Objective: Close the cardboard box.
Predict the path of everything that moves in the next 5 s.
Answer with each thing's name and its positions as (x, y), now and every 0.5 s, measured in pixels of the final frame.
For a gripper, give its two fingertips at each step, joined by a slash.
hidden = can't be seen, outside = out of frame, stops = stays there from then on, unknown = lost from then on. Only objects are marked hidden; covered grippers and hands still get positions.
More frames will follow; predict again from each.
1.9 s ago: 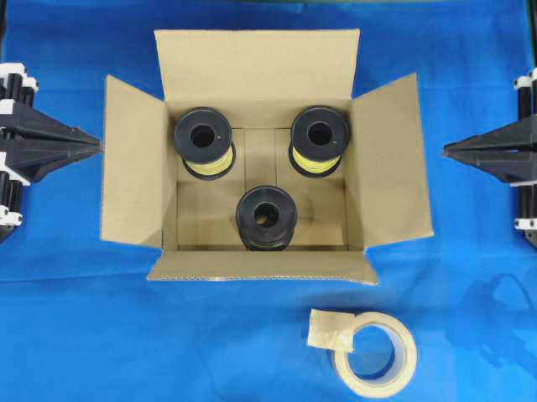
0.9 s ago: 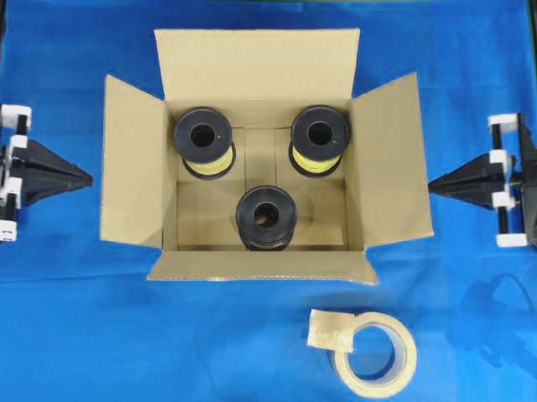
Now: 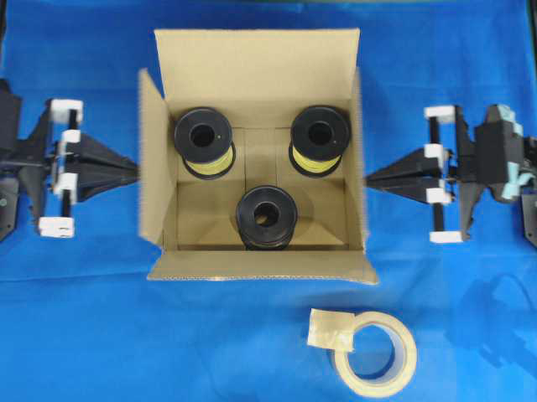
cardboard box: (260, 159) (262, 157) (262, 157) (262, 156) (262, 154) (262, 153) (262, 153) (262, 153) (262, 153) (262, 148) (262, 146)
robot's left gripper: (142, 172)/(142, 176) (208, 162)/(209, 166) (228, 171)/(228, 174) (259, 132)/(260, 135) (283, 94)/(284, 97) stops
robot's right gripper: (368, 186)/(368, 179) (312, 172)/(313, 165) (298, 171)/(299, 165) (298, 171)/(299, 165) (298, 171)/(299, 165) (298, 171)/(299, 165) (301, 170)/(302, 164) (354, 271)/(351, 263) (364, 328)/(361, 321) (357, 263)/(355, 256) (346, 204)/(346, 197)

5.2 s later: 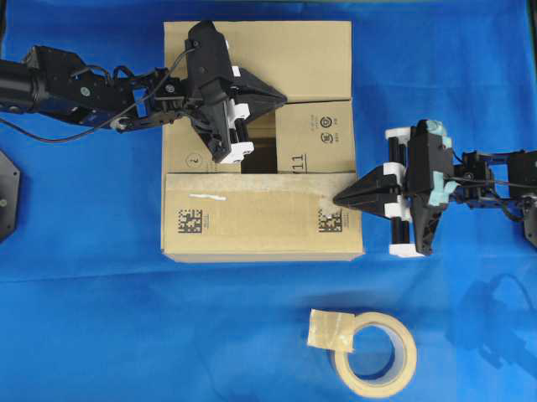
cardboard box: (262, 146) (262, 146) (262, 146) (262, 146) (262, 148) (262, 163) (262, 172) (262, 179) stops
robot's left gripper: (283, 96)/(284, 99) (287, 91)/(287, 94) outside outside (250, 6)/(251, 9) (256, 35)/(257, 38) (261, 114)/(261, 118) (247, 145)/(248, 148) (244, 148)/(244, 151) (245, 148)/(246, 151) (238, 147)/(238, 150)
robot's right gripper: (341, 206)/(342, 199) (340, 205)/(340, 199) (339, 205)/(339, 199) (338, 205)/(339, 199) (338, 204)/(338, 198) (338, 204)/(338, 198) (337, 202)/(338, 196) (337, 200)/(337, 194) (335, 179)/(336, 172) (336, 167)/(337, 161) (336, 167)/(337, 161)

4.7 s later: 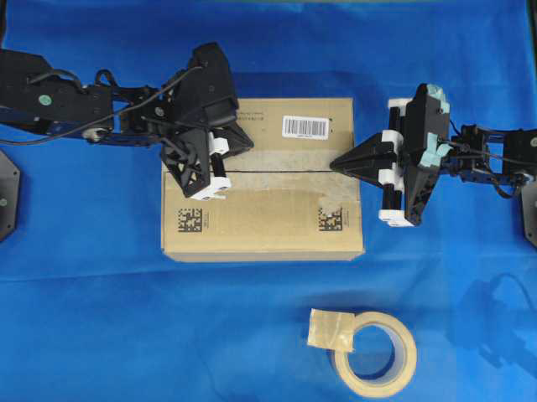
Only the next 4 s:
robot's left gripper: (247, 148)/(248, 151) (209, 161)/(209, 164) (182, 171)/(182, 175) (186, 173)/(186, 177) stops

